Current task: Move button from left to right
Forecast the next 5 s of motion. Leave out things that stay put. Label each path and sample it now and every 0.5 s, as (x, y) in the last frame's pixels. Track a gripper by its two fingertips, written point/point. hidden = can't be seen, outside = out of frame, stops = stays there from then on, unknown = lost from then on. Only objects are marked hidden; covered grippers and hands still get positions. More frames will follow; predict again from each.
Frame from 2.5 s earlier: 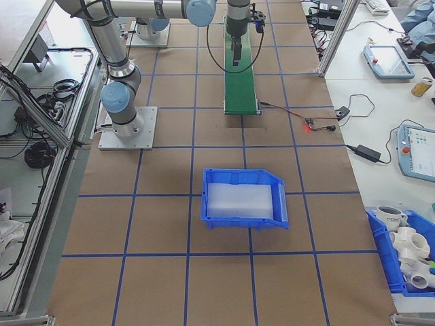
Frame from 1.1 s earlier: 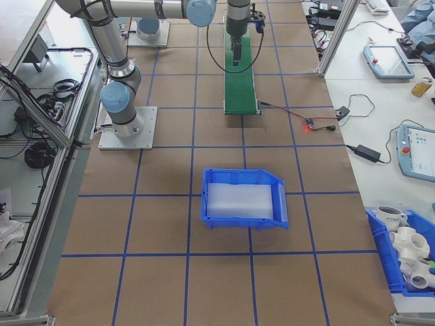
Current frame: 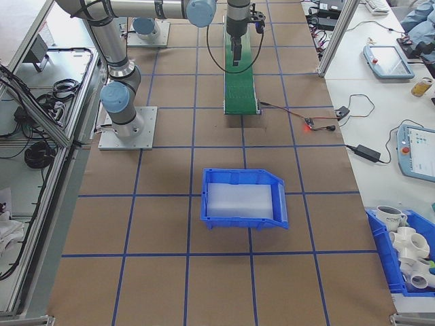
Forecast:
green push button with white base: hidden hidden hidden hidden hidden hidden (241, 59) (242, 65) (242, 71) (242, 79) (243, 86)
robot gripper: (235, 66)/(235, 61) (235, 66)/(235, 61) (235, 66)/(235, 62) (237, 69)/(237, 64) (243, 75)/(243, 70) (248, 82)/(248, 77) (252, 87)/(252, 82) (252, 89)/(252, 84) (252, 90)/(252, 85) (250, 87)/(250, 82) (250, 86)/(249, 81)

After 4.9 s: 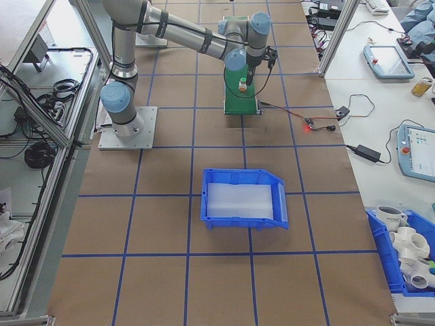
green push button with white base: (243, 85) (249, 92) (255, 100) (260, 109) (256, 143) (253, 164) (251, 182) (249, 198) stops
robot gripper: (249, 85)/(249, 80) (254, 95)/(254, 89) (259, 104)/(258, 99) (264, 115)/(263, 109) (260, 150)/(257, 143) (257, 170)/(253, 164) (255, 187)/(249, 180) (253, 200)/(246, 193) (247, 172)/(240, 164) (243, 136)/(238, 128) (242, 86)/(240, 79)

